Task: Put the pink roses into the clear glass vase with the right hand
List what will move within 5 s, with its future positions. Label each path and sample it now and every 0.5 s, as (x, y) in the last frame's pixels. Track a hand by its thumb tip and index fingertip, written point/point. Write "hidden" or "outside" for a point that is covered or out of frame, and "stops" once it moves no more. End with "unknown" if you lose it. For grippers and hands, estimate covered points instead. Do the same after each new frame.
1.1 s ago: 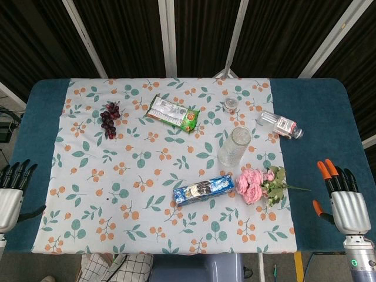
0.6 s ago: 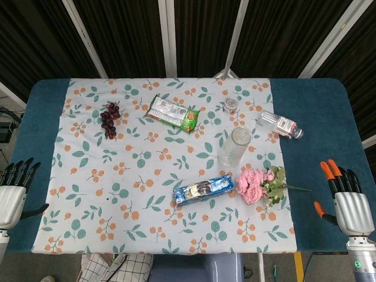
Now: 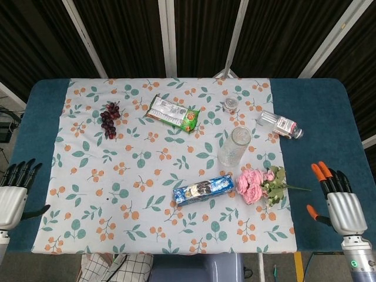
pink rose bouquet: (263, 186) (263, 186) (263, 186) (262, 188) (270, 178) (307, 135) (328, 92) (296, 85) (272, 92) (264, 110) (257, 112)
left robot hand: (49, 206)/(41, 164) (51, 207)/(43, 166) (51, 209)/(43, 167) (51, 209)/(45, 167) (52, 210)/(45, 167) (53, 211)/(46, 168) stops
right robot hand: (308, 206)/(313, 165) (274, 204)/(269, 165) (258, 202)/(247, 163) (255, 195)/(247, 166) (266, 178)/(261, 158) (305, 136)/(304, 115) (325, 92)/(328, 76) (293, 83)/(297, 69) (269, 91)/(273, 77) (261, 109)/(264, 95) (255, 112)/(258, 98)

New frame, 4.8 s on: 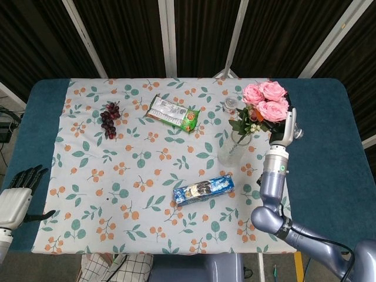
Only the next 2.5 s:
pink rose bouquet: (259, 110) (254, 115) (243, 122) (242, 130) (241, 135) (241, 135)
right robot hand: (257, 110)/(260, 96) (251, 115)/(255, 100) (243, 133)/(264, 93) (251, 145)/(273, 103) (259, 158)/(280, 118) (265, 168)/(283, 129)

